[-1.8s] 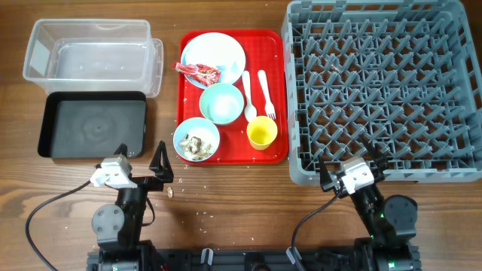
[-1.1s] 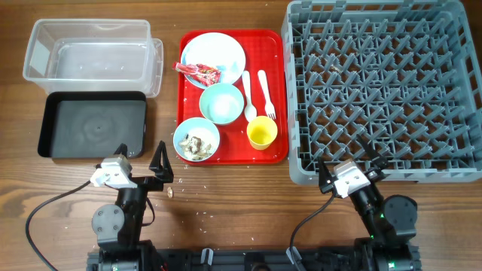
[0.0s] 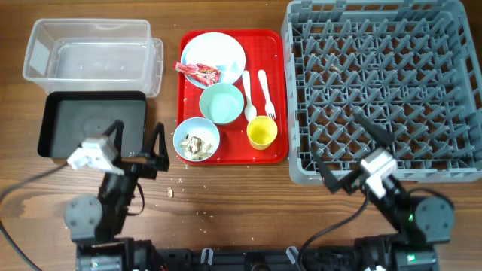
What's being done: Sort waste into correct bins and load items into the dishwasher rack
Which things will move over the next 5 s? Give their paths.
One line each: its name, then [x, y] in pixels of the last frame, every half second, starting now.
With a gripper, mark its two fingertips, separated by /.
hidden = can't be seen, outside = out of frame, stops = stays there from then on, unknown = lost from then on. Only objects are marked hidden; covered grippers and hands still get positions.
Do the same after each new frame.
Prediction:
white crumpled napkin: [211, 53] [211, 53] hidden hidden hidden [123, 57] stops
red wrapper: [200, 73] [200, 73] [201, 73] [202, 73] [203, 73] [203, 73] [203, 73] [203, 73] [162, 51] [133, 38] [130, 42]
robot's left gripper: [121, 119]/[159, 123] [137, 37]/[178, 27] [203, 56]/[228, 46] [200, 68]/[224, 56] [199, 52]/[199, 52] [116, 54]/[142, 34] [186, 56]/[215, 44] [202, 76]/[223, 65] [178, 48]/[178, 48] [122, 70]/[149, 53] [206, 131]/[224, 130]
robot's right gripper: [312, 146]/[353, 112] [307, 85]/[342, 62] [297, 92]/[327, 86] [299, 92]/[329, 86] stops

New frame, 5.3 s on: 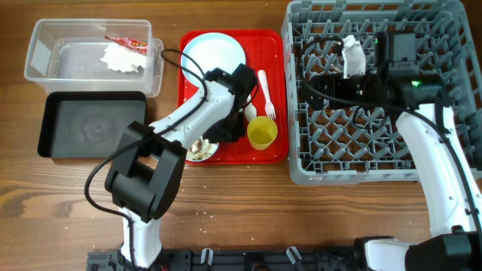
light blue bowl: [197, 139] [191, 139] [145, 123] [111, 105] [98, 108] [103, 93] [119, 81] [148, 96] [200, 130] [207, 143] [209, 143]
rice and food scraps: [197, 145] [190, 145] [142, 133] [112, 135] [102, 134] [98, 134] stops
robot's left gripper: [218, 143]/[226, 143] [218, 135]/[218, 135] [149, 109]/[149, 109] [102, 91]/[102, 91] [75, 88]/[74, 88] [86, 86]/[86, 86] [107, 68]/[107, 68] [148, 64]/[148, 64] [222, 127]/[222, 127] [226, 143]/[238, 142] [222, 120]/[240, 118]

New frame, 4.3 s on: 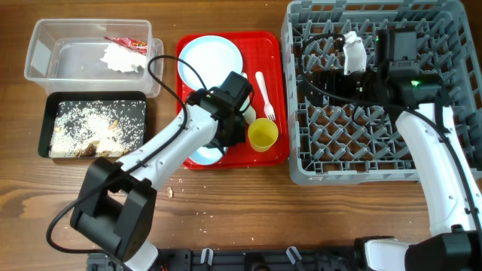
yellow cup: [263, 135] [263, 135] [263, 135] [261, 114] [259, 92] [254, 79] [252, 73] [285, 67] [328, 84] [336, 112] [326, 135]
robot's left gripper: [228, 140]/[229, 140] [224, 135]/[240, 134] [208, 111]/[226, 109] [246, 129]/[265, 131] [252, 112]/[252, 112] [243, 78]/[243, 78] [246, 80]/[246, 80] [246, 83]/[246, 78] [220, 92]/[230, 86] [199, 94]/[212, 88] [198, 94]/[211, 89]
robot's right gripper: [300, 87]/[331, 82] [300, 86]/[331, 81] [300, 86]/[331, 81] [300, 85]/[331, 80] [296, 85]/[325, 81] [265, 84]/[277, 62] [255, 82]/[259, 69] [283, 70]/[288, 62] [330, 80]/[348, 82] [322, 135]/[346, 138] [310, 145]/[338, 148]

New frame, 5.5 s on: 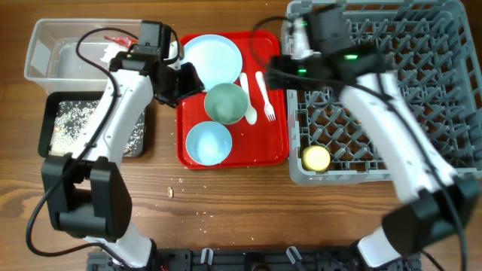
light blue bowl: [209, 143] [209, 143] [209, 143] [209, 143] [209, 143] [209, 143] [209, 143] [209, 143] [209, 143] [209, 143] [238, 104]
green bowl: [227, 104] [227, 104] [230, 104] [335, 21] hidden hidden [349, 20] [330, 39] [324, 45] stops
robot's left gripper: [190, 93]/[204, 87] [148, 74]/[183, 60] stops
robot's right gripper: [265, 77]/[296, 78] [246, 105]/[258, 105] [249, 106]/[250, 106] [361, 27]/[361, 27] [380, 2]/[381, 2] [358, 13]/[358, 13] [363, 16]/[364, 15] [319, 31]/[340, 16] [262, 45]/[297, 27] [222, 130]/[244, 128] [250, 118]/[250, 118]

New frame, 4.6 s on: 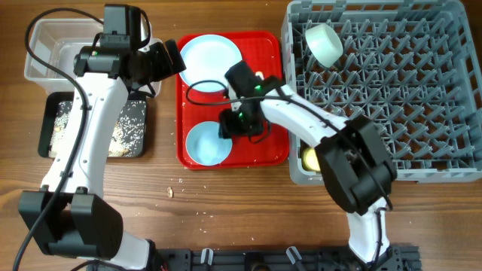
light blue bowl: [209, 143] [245, 95] [320, 79] [361, 71] [344, 86] hidden hidden [328, 103] stops
light blue plate: [210, 63] [210, 63] [210, 63] [210, 63] [210, 63] [210, 63] [210, 63] [210, 63] [203, 77] [233, 29] [322, 20]
robot's right gripper: [221, 137]/[238, 135] [270, 92]/[270, 92] [384, 69]/[384, 69] [379, 70]/[379, 70] [347, 83]/[361, 76] [270, 62]/[302, 55] [218, 73]/[235, 75] [226, 84]/[237, 86] [233, 87]/[233, 87] [264, 33]/[265, 33] [415, 24]/[415, 24]

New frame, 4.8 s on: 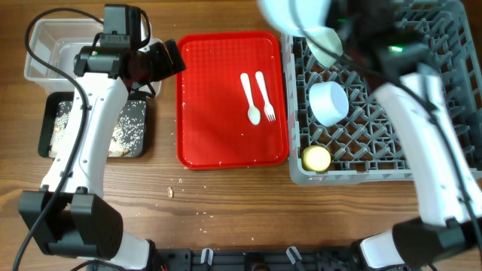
light blue plate: [297, 2] [349, 40] [382, 64] [376, 66] stops
white plastic fork: [265, 96] [265, 96] [265, 96] [265, 96] [265, 96] [265, 97] [264, 97] [264, 98] hidden [348, 132] [347, 134]
white plastic spoon: [250, 99] [250, 99] [250, 99] [250, 99] [250, 99] [250, 99] [245, 99] [235, 99] stops
robot's right gripper: outside [435, 29]/[435, 29] [402, 39]/[415, 33] [340, 34]/[382, 25] [266, 37]/[294, 36] [251, 90]/[270, 91] [263, 100]/[264, 100] [266, 91]/[267, 91] [359, 103]/[360, 104] [351, 113]/[367, 130] [252, 71]/[283, 76]

